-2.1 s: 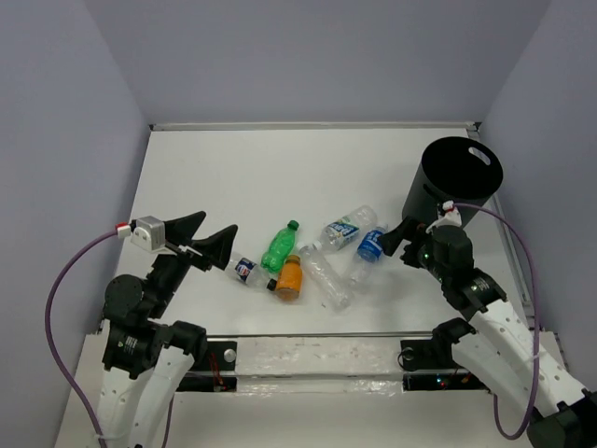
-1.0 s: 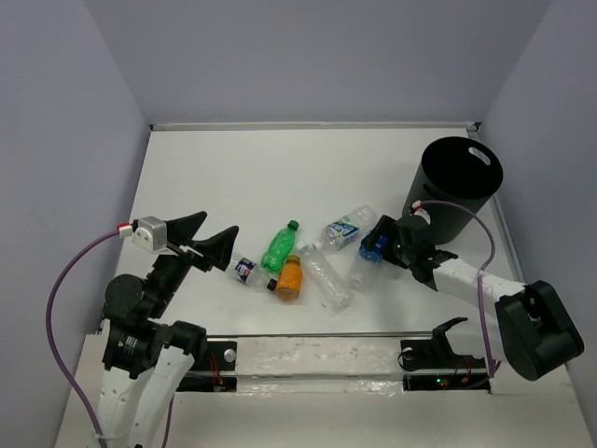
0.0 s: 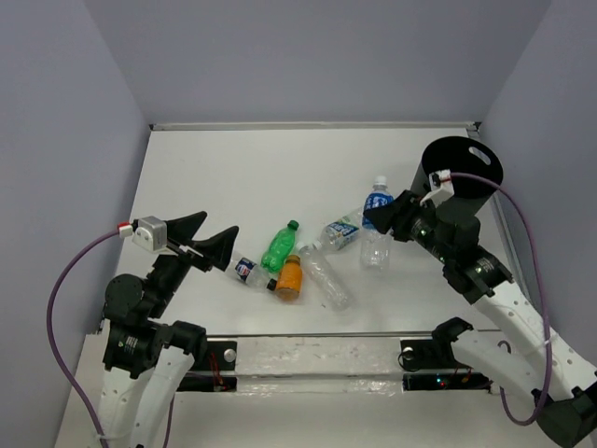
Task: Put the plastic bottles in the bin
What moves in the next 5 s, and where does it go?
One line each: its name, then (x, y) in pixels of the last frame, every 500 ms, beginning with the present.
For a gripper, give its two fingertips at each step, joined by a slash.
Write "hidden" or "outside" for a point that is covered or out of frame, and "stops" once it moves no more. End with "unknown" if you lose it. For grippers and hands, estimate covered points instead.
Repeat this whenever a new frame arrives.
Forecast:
clear bottle with blue label: (377, 225) (433, 136) (474, 147) (442, 191) (443, 190) (443, 190) (443, 190) (443, 190) (443, 190) hidden hidden
clear bottle with green-blue label: (346, 229) (346, 229) (346, 229) (346, 229) (346, 229) (345, 228) (344, 226) (345, 219) (368, 180) (414, 118) hidden
right gripper: (365, 216)/(389, 233) (424, 121)/(449, 140) (477, 107)/(516, 128) (431, 135)/(486, 158) (346, 200)/(374, 214) (338, 222)/(365, 234) (331, 211)/(357, 224) (333, 203)/(357, 213) (361, 158)/(384, 167) (425, 88)/(458, 102) (451, 97)/(506, 115)

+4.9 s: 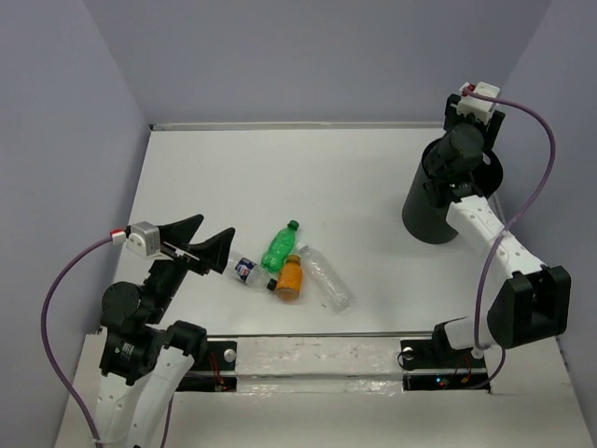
clear unlabeled bottle: (326, 277) (326, 277) (326, 277) (326, 277) (333, 276) (346, 252) (454, 144) hidden hidden (464, 172) (464, 172)
left gripper: (203, 215)/(235, 229) (203, 215)/(235, 229) (202, 214)/(235, 227) (202, 213)/(234, 225) (202, 213)/(234, 225) (202, 213)/(234, 225) (202, 219)/(234, 234) (203, 224)/(233, 241) (198, 224)/(229, 236) (190, 222)/(222, 229) (177, 222)/(211, 220)
right gripper: (451, 96)/(504, 114) (448, 99)/(515, 122) (337, 203)/(361, 204) (315, 267)/(335, 258) (315, 274)/(333, 265) (328, 253)/(347, 245) (454, 95)/(484, 111) (472, 109)/(527, 128) (406, 152)/(448, 162) (322, 204)/(346, 203) (284, 248)/(303, 246)

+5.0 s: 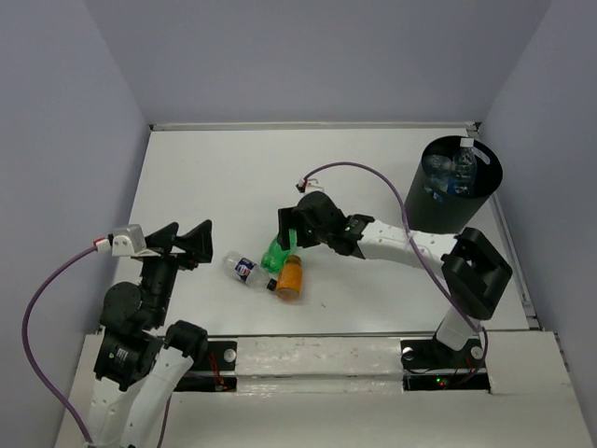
green bottle: (280, 247) (276, 246) (273, 239) (266, 229) (264, 230) (265, 233) (276, 210) (357, 160) (467, 134) hidden hidden
left gripper: (177, 222)/(211, 220) (180, 222)/(214, 220) (181, 222)/(215, 221) (181, 222)/(215, 221) (181, 222)/(215, 222) (180, 222)/(215, 222) (180, 222)/(215, 222) (180, 223)/(214, 224) (180, 226)/(212, 229) (181, 228)/(213, 234) (180, 224)/(213, 226)
right gripper: (284, 248)/(303, 246) (271, 247)/(290, 247) (264, 237)/(283, 239) (259, 210)/(277, 213) (254, 221)/(275, 221) (255, 228)/(275, 227) (267, 206)/(288, 206) (353, 152)/(377, 160) (468, 117)/(508, 133) (465, 116)/(527, 132) (383, 170)/(406, 176)

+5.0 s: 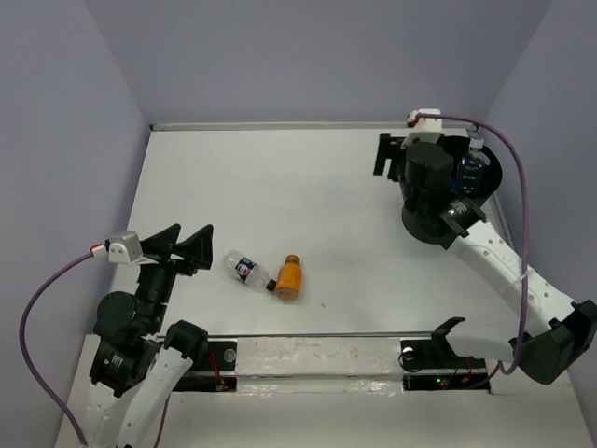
small Pepsi bottle with black cap: (249, 271) (249, 271) (249, 271) (284, 238) (449, 143) hidden hidden (474, 174) stops
orange bottle: (289, 277) (289, 277) (289, 277) (287, 277) (279, 276) (271, 273) (268, 272) (270, 273) (273, 274) (277, 275) (292, 259)
left gripper: (180, 224)/(213, 225) (160, 219)/(195, 210) (152, 221)/(187, 209) (154, 221)/(189, 211) (165, 218)/(201, 213) (172, 217)/(207, 215) stops
right gripper: (377, 174)/(396, 179) (265, 282)/(285, 273) (237, 284)/(254, 268) (268, 242)/(288, 232) (440, 131)/(462, 143) (467, 121)/(514, 142) (464, 123)/(525, 149) (337, 197)/(359, 204) (279, 259)/(300, 262) (265, 279)/(288, 280) (279, 269)/(300, 270)

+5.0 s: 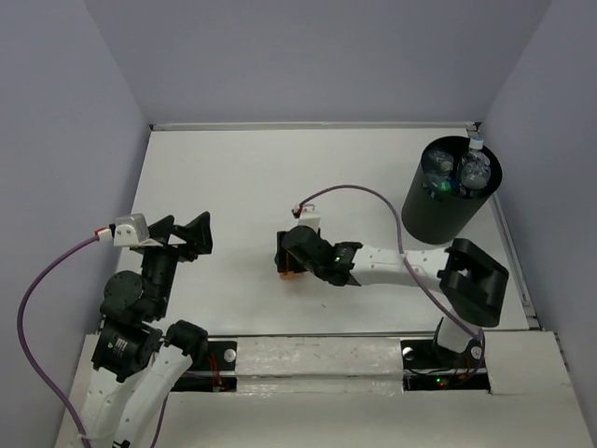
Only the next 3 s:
orange bottle: (292, 259) (464, 112) hidden hidden (451, 161) (455, 161) (457, 162)
left gripper: (173, 216)/(208, 212) (172, 217)/(207, 214) (172, 217)/(207, 214) (172, 216)/(208, 213) (173, 216)/(209, 213) (166, 211)/(202, 212) (155, 204)/(192, 212)
right gripper: (279, 269)/(300, 270) (449, 100)/(478, 114) (433, 117)/(484, 122) (443, 125)/(499, 137) (445, 132)/(508, 151) (465, 161)/(518, 170) (487, 203)/(522, 193)

